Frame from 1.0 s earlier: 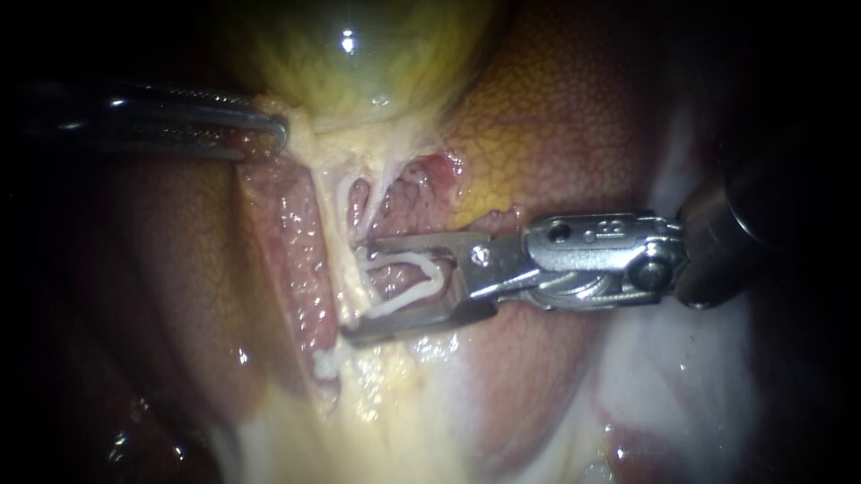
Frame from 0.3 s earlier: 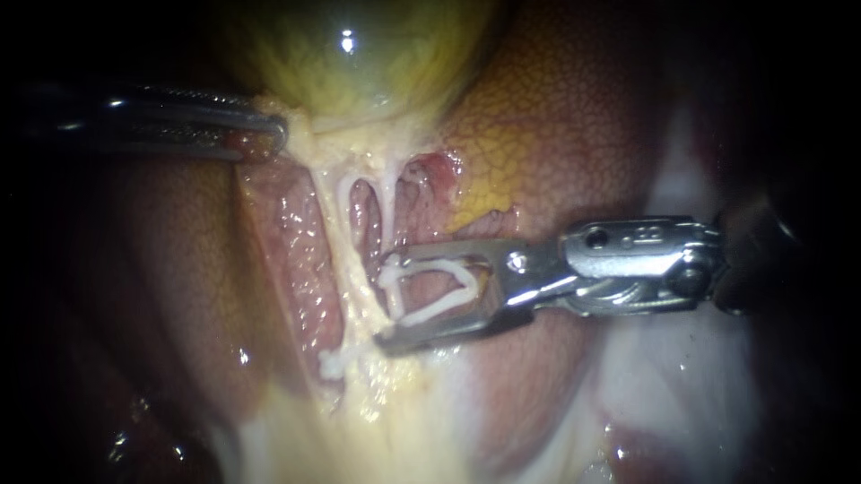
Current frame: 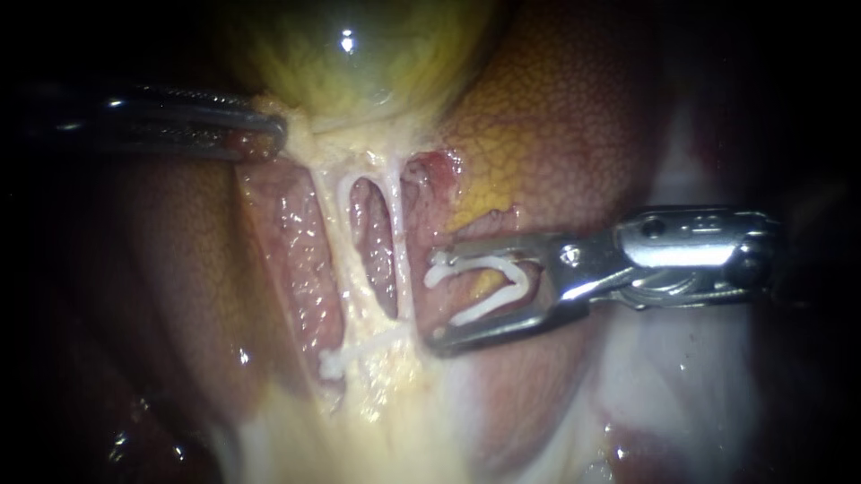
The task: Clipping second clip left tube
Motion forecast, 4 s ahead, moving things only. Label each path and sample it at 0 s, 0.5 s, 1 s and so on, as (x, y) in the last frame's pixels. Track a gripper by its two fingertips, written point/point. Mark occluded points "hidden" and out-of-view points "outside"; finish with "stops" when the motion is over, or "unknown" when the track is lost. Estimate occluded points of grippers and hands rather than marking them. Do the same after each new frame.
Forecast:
white surgical clip: (478, 289) (460, 301) (429, 300) (404, 307) (379, 313) (362, 324) (354, 341) (343, 341) (341, 338)
thick cream-colored tube: (348, 265) (348, 265) (348, 265) (347, 265) (346, 265) (345, 268) (342, 274) stops
thin whitish tube: (401, 243) (401, 243) (401, 243) (401, 243) (401, 243) (401, 247) (400, 255) (398, 261) (398, 262)
right gripper: (432, 255)/(428, 346) (406, 265)/(417, 362) (379, 266)/(390, 355) (353, 274)/(366, 363) (327, 283)/(342, 371) (306, 295)/(324, 384) (294, 314)/(318, 404) (277, 340)/(287, 380) (274, 340)/(280, 368)

